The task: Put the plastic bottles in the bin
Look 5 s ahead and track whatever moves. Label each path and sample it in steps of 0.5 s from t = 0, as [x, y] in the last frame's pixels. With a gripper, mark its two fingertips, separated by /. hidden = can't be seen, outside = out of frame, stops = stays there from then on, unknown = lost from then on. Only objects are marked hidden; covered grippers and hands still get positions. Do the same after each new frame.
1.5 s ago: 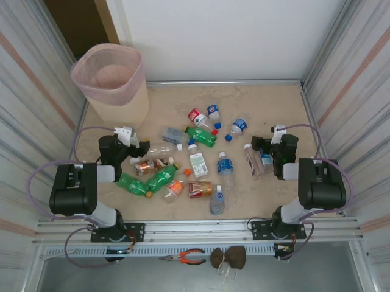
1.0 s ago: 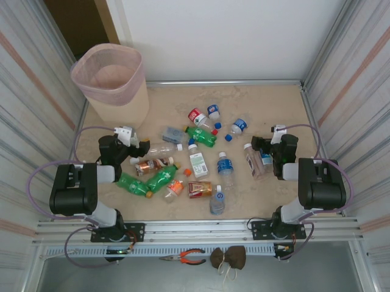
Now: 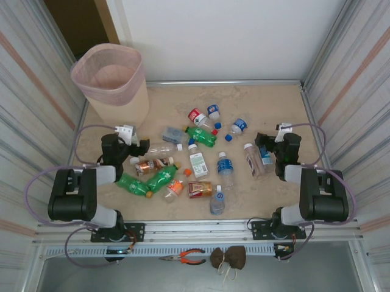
bin with pink liner: [112, 87] [112, 87] [112, 87] [112, 87] [112, 87] [112, 87] [112, 87] [112, 87] [112, 87] [110, 88] [105, 96]
clear bottle with white cap: [132, 145] [132, 145] [132, 145] [132, 145] [131, 142] [126, 127] [119, 98] [112, 69] [111, 68] [111, 75] [110, 87]
robot's left gripper: [128, 134]/[147, 139] [116, 128]/[137, 127] [123, 141]/[140, 138] [125, 149]/[139, 146] [125, 147]/[138, 145] [125, 138]/[138, 137] [121, 104]/[136, 107] [103, 68]/[119, 70] [100, 59]/[115, 62] [100, 80]/[113, 83] [99, 94]/[112, 97]
robot's right gripper: [261, 133]/[281, 134] [268, 125]/[288, 131] [263, 131]/[282, 138] [261, 131]/[280, 138] [259, 129]/[278, 136] [259, 129]/[278, 135] [259, 125]/[279, 131] [260, 125]/[281, 131] [260, 127]/[281, 133] [258, 128]/[278, 133] [254, 128]/[274, 132]

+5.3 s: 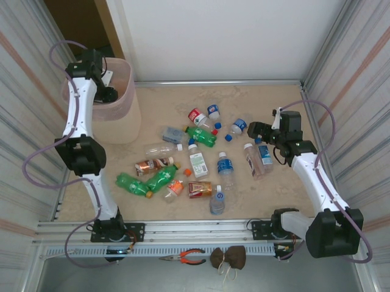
robot's left gripper: [98, 100]/[112, 103] [93, 102]/[107, 103] [101, 115]/[114, 116] [103, 116]/[118, 117] [94, 93]/[112, 93] [84, 87]/[104, 82] [88, 112]/[105, 99] [100, 164]/[114, 149] [119, 191]/[128, 175] [128, 196]/[133, 182] [128, 190]/[132, 178]

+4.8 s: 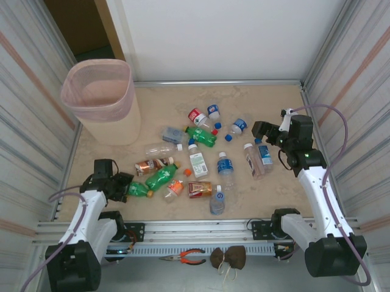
green bottle with yellow cap: [133, 188] [128, 166] [122, 144] [116, 120] [110, 91] [106, 71] [115, 89] [117, 98] hidden hidden hidden
robot's left gripper: [129, 193]/[133, 180] [123, 178]/[128, 167] [115, 151]/[122, 142] [113, 116]/[123, 114] [100, 75]/[112, 75] [100, 62]/[112, 64] [112, 86]/[123, 87] [121, 110]/[130, 110] [123, 120]/[135, 120] [118, 110]/[132, 109] [110, 95]/[123, 94]
robot's right gripper: [257, 125]/[276, 130] [257, 126]/[276, 132] [257, 125]/[277, 131] [259, 120]/[279, 125] [259, 116]/[279, 120] [256, 114]/[277, 118] [256, 114]/[277, 118] [255, 118]/[276, 122] [254, 120]/[275, 124] [250, 128]/[270, 133] [236, 139]/[253, 139]

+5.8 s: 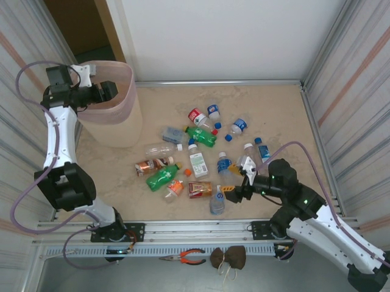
small water bottle with light blue cap: [217, 203] [217, 202] [217, 202] [217, 194] [215, 158] [211, 136] [211, 133] [211, 133] [205, 132] [200, 130] [194, 128]
robot's left gripper: [105, 91]/[117, 88] [103, 91]/[116, 88] [104, 91]/[116, 88] [103, 89]/[115, 87] [127, 83]/[139, 88] [180, 117]/[187, 129] [206, 131]/[211, 144] [207, 129]/[212, 144] [203, 124]/[210, 141] [203, 129]/[206, 143] [201, 131]/[203, 143]
robot's right gripper: [220, 187]/[227, 170] [214, 202]/[219, 185] [215, 197]/[218, 188] [217, 192]/[219, 185] [214, 149]/[219, 143] [217, 114]/[222, 112] [216, 112]/[220, 110] [216, 112]/[220, 109] [210, 115]/[214, 111] [207, 116]/[210, 113] [204, 118]/[211, 111]

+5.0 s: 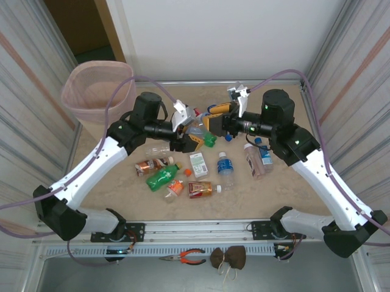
small water bottle with light blue cap: [194, 128] [161, 103] [128, 77] [108, 72] [113, 83] [119, 93] hidden hidden hidden hidden hidden
robot's left gripper: [201, 131]/[203, 143] [181, 112]/[188, 123] [128, 79]/[141, 85] [105, 77]/[118, 78] [111, 89]/[122, 89] [119, 103]/[130, 102] [120, 110]/[133, 108] [118, 106]/[132, 104] [112, 83]/[126, 81] [112, 78]/[127, 81] [142, 113]/[154, 120]
robot's right gripper: [204, 118]/[211, 111] [218, 113]/[232, 102] [226, 112]/[241, 103] [227, 113]/[242, 104] [229, 115]/[244, 106] [229, 115]/[244, 106] [228, 118]/[243, 109] [229, 117]/[245, 109] [235, 121]/[253, 118] [241, 139]/[259, 138] [242, 149]/[256, 149]

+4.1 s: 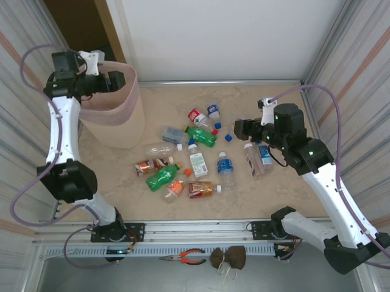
clear bottle with grape label: [254, 162] [254, 162] [254, 162] [254, 162] [254, 162] [254, 162] [253, 162] [244, 144] [236, 125] [224, 126] [215, 128]
robot's left gripper: [111, 79]/[125, 78] [118, 84]/[132, 88] [144, 115]/[156, 122] [151, 111]/[162, 118] [153, 108]/[165, 114] [154, 104]/[165, 110] [155, 104]/[166, 109] [160, 103]/[170, 110] [172, 104]/[181, 114] [192, 113]/[197, 129] [207, 122]/[208, 142]
robot's right gripper: [237, 123]/[255, 121] [242, 141]/[259, 141] [242, 151]/[256, 150] [249, 152]/[259, 152] [245, 151]/[257, 150] [245, 154]/[256, 153] [246, 154]/[254, 153] [241, 137]/[249, 137] [236, 119]/[242, 117] [226, 121]/[231, 115] [219, 128]/[223, 120]

